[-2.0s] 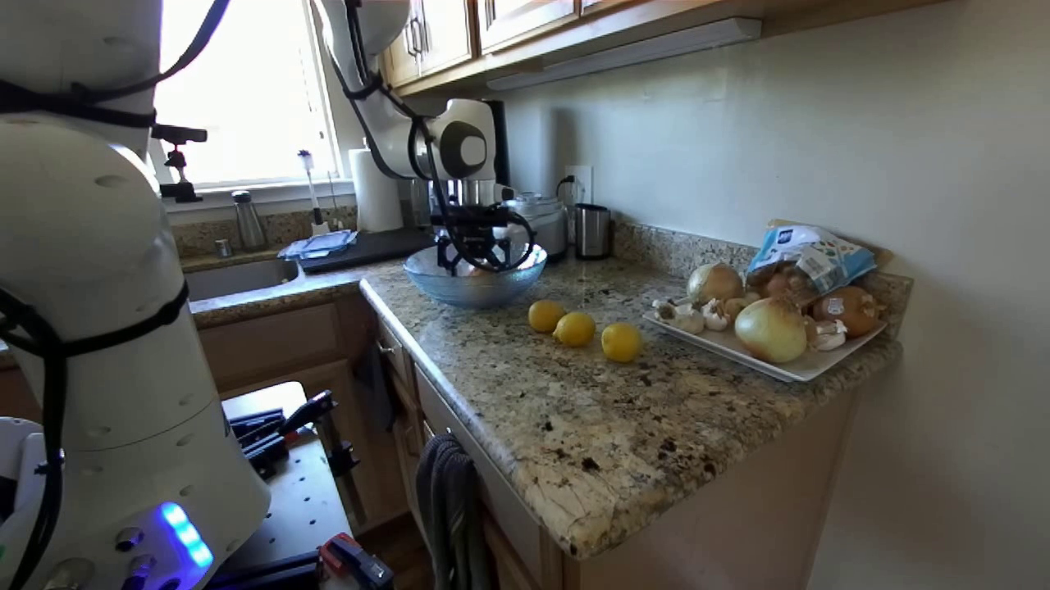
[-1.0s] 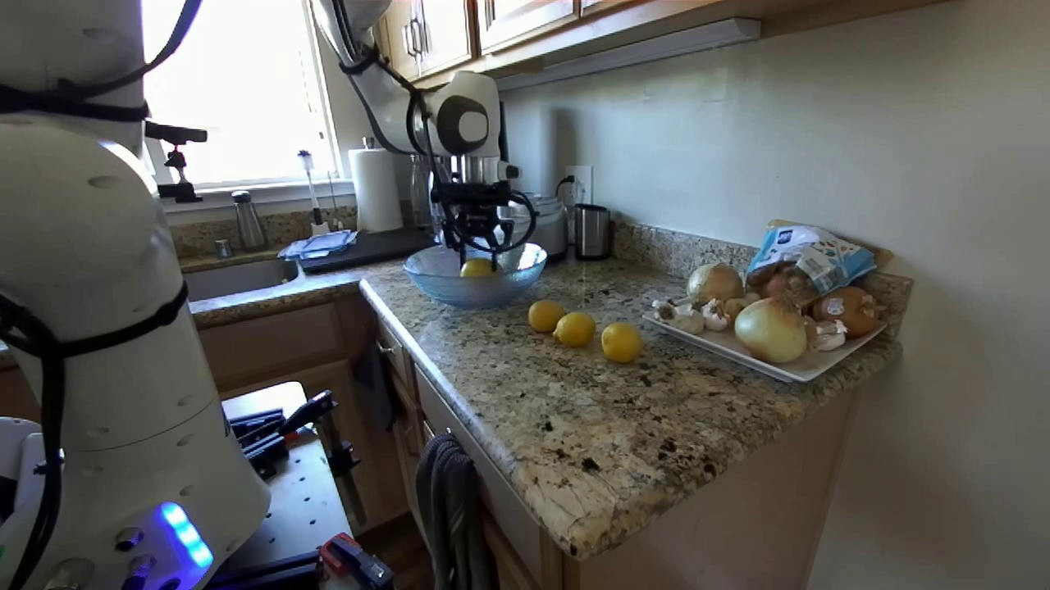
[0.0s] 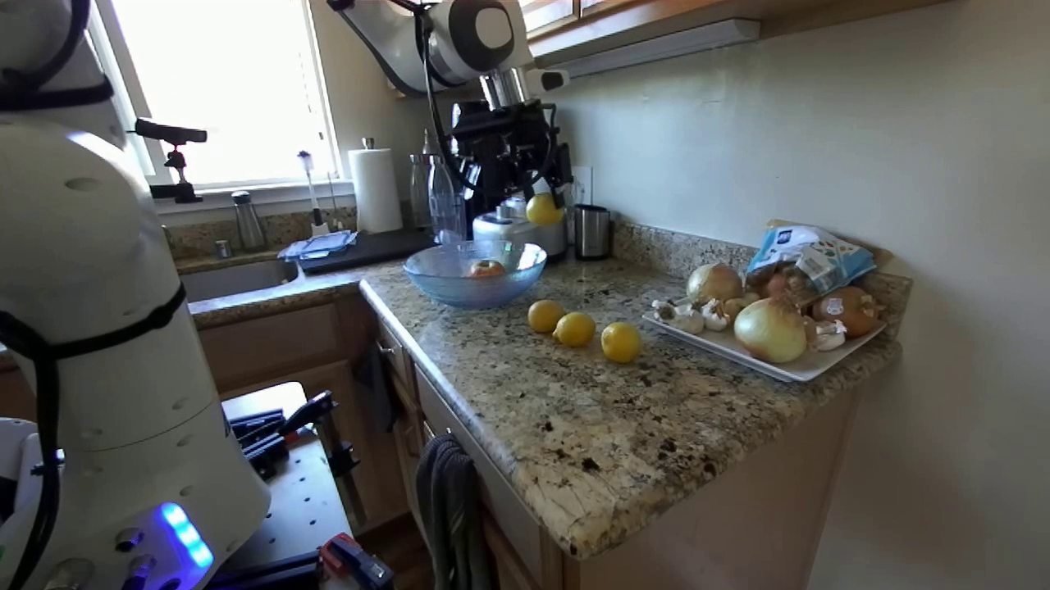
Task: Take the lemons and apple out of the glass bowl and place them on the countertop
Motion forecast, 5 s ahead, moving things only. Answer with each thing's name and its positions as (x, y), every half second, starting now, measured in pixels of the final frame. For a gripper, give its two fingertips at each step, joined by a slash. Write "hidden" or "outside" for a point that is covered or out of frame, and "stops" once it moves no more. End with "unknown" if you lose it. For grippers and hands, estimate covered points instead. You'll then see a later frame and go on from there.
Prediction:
yellow lemon: (543, 210) (576, 246) (590, 281) (595, 299) (601, 311) stops
gripper: (561, 205)/(536, 206) (592, 244)/(574, 240) (598, 284)/(587, 276) (598, 299)/(590, 290) (595, 297)/(584, 285) (576, 254)/(559, 245) (530, 214)/(505, 207) (492, 212)/(461, 205) (494, 235)/(460, 230) (497, 261)/(463, 255) (502, 267)/(466, 264)

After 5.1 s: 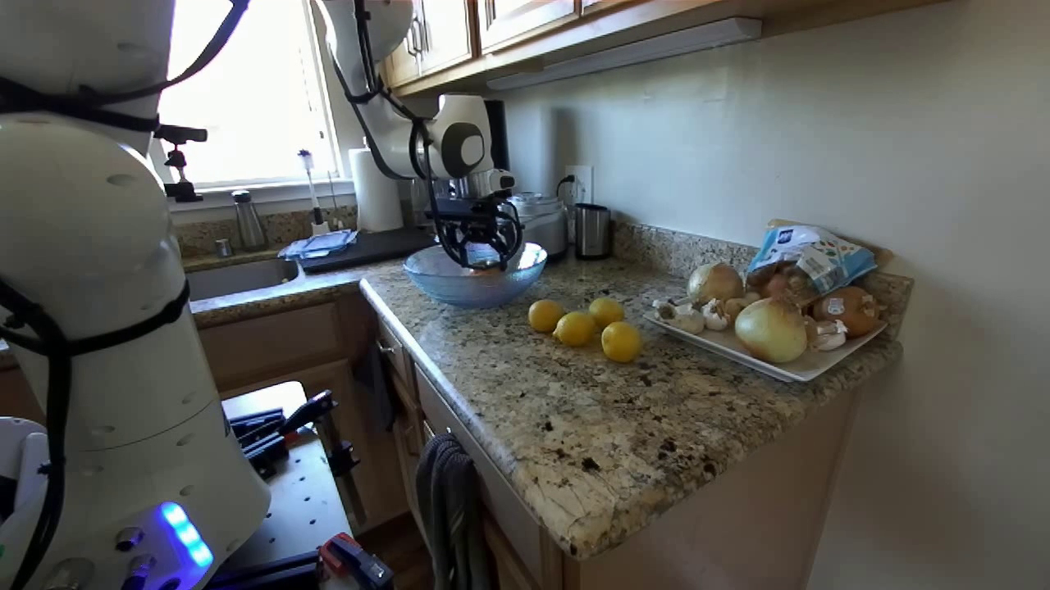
red-yellow apple: (486, 275) (486, 275) (486, 275) (483, 272) (482, 248) (493, 220) (501, 222) (510, 224) (529, 250) (545, 281) (551, 316)
gripper: (503, 268)/(467, 265) (504, 272)/(468, 270) (505, 274)/(472, 272) (501, 275)/(469, 272) (501, 244)/(468, 240) (518, 211)/(485, 209) (521, 214)/(488, 212) (531, 221)/(498, 218) (558, 239)/(525, 235) (567, 280)/(535, 276) (574, 317)/(543, 309)

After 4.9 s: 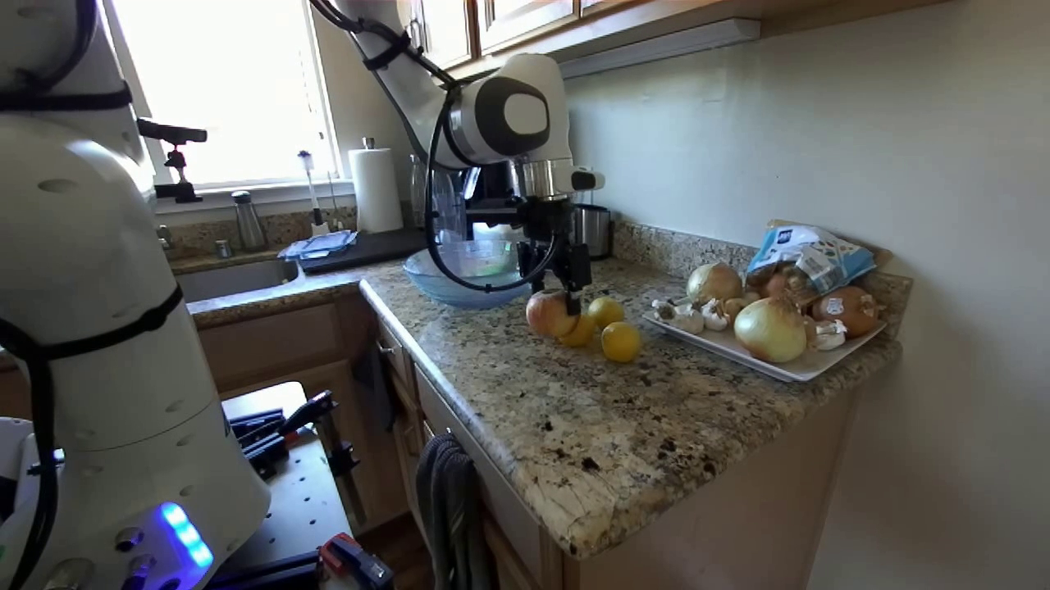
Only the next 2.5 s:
red-yellow apple: (551, 313) (550, 328) (548, 340) stops
gripper: (573, 313)/(542, 305) (574, 325)/(543, 316) (569, 346)/(538, 334) (574, 340)/(540, 328) (587, 305)/(552, 295) (572, 261)/(538, 255)

